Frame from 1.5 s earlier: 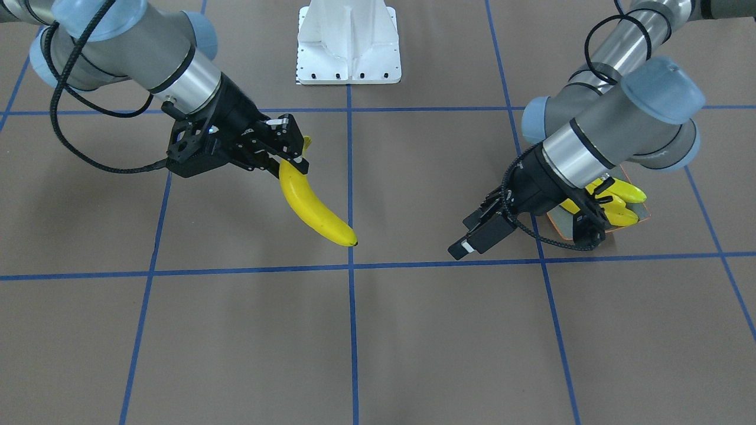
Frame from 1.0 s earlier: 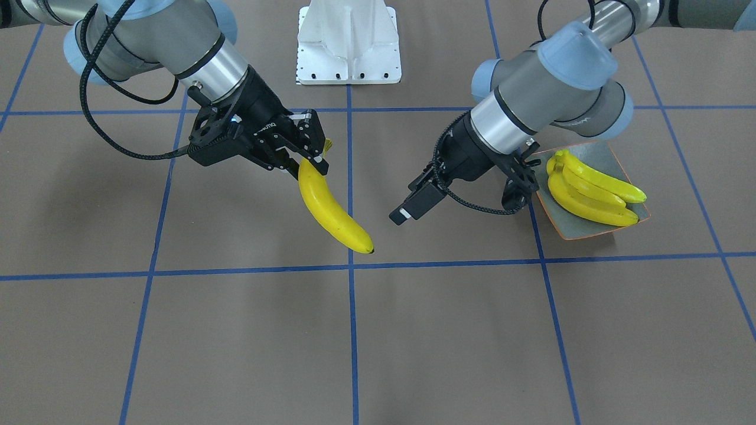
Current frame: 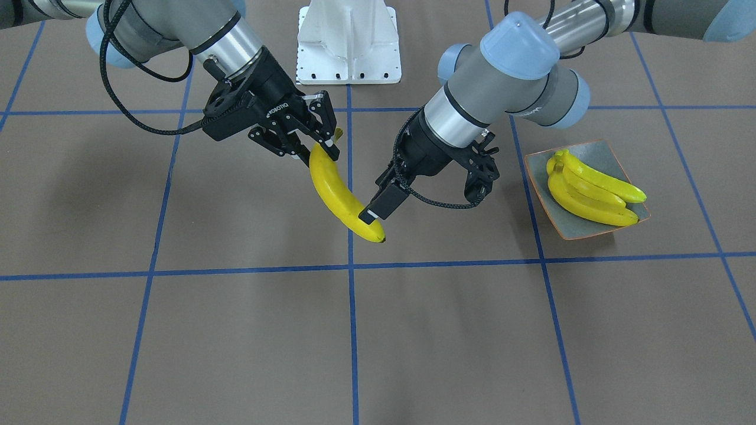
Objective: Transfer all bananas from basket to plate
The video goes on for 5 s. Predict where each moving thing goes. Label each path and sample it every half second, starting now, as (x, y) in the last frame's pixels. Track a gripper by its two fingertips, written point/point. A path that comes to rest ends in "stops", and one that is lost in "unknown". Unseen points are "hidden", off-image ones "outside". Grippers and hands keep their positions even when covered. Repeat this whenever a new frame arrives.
yellow banana: (341, 198) (341, 198) (341, 198) (341, 198) (341, 198) (341, 196) (340, 192) (340, 191) (365, 188) (411, 175) (475, 152)
robot's left gripper: (379, 188)/(363, 219) (364, 185)/(347, 216) (351, 187)/(334, 219) (347, 190)/(330, 223) (344, 190)/(325, 222) (340, 194)/(326, 218) (336, 198)/(328, 212) (337, 197)/(328, 211) (350, 200)/(341, 214) (402, 177)/(392, 186) (465, 155)/(452, 157)
robot's right gripper: (336, 159)/(317, 167) (337, 158)/(318, 165) (336, 158)/(317, 166) (336, 158)/(316, 166) (336, 157)/(317, 165) (335, 158)/(315, 166) (335, 157)/(316, 165) (345, 144)/(306, 160) (337, 143)/(293, 161) (278, 170)/(233, 186) (233, 199)/(186, 212)

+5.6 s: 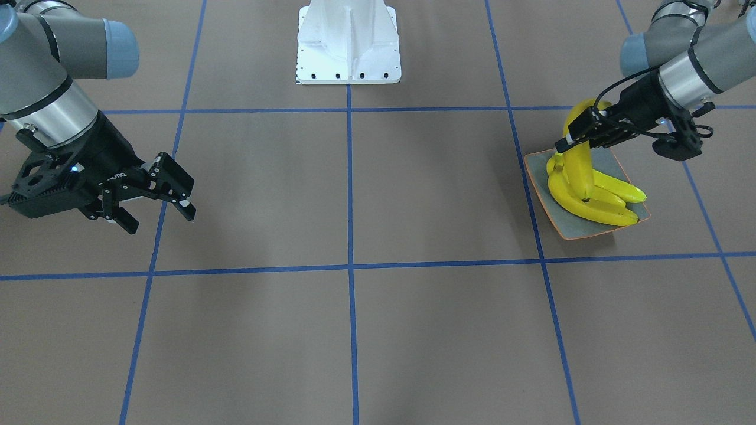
yellow banana: (578, 153) (588, 166) (599, 179) (604, 186) (605, 188) (600, 192) (592, 197) stops
robot's left gripper: (569, 153)/(557, 150) (595, 159)/(582, 155) (597, 177)/(585, 173) (595, 189)/(583, 186) (596, 190)/(584, 186) (596, 189)/(583, 186) (609, 187)/(581, 178) (613, 192)/(584, 182) (663, 214)/(628, 207) outside/(712, 219) outside
robot's right gripper: (192, 218)/(139, 231) (154, 230)/(97, 241) (130, 226)/(72, 237) (126, 225)/(67, 235) (126, 225)/(67, 235) (124, 226)/(65, 236) (122, 227)/(63, 236) (100, 232)/(39, 242) (20, 232)/outside outside outside

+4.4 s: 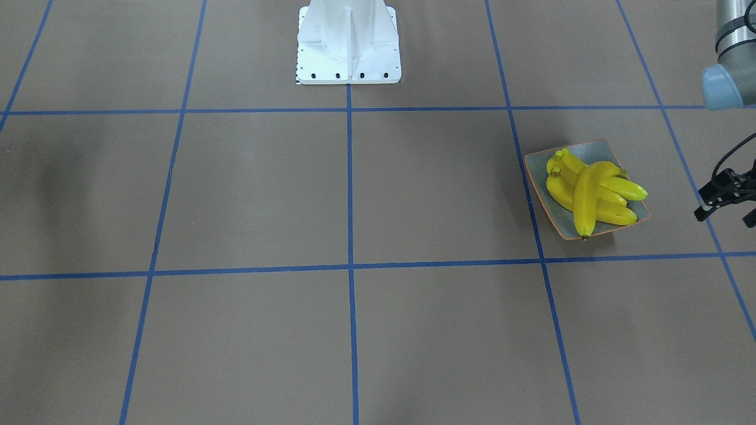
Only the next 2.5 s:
robot's left gripper: (745, 225)/(699, 218) outside outside outside stops

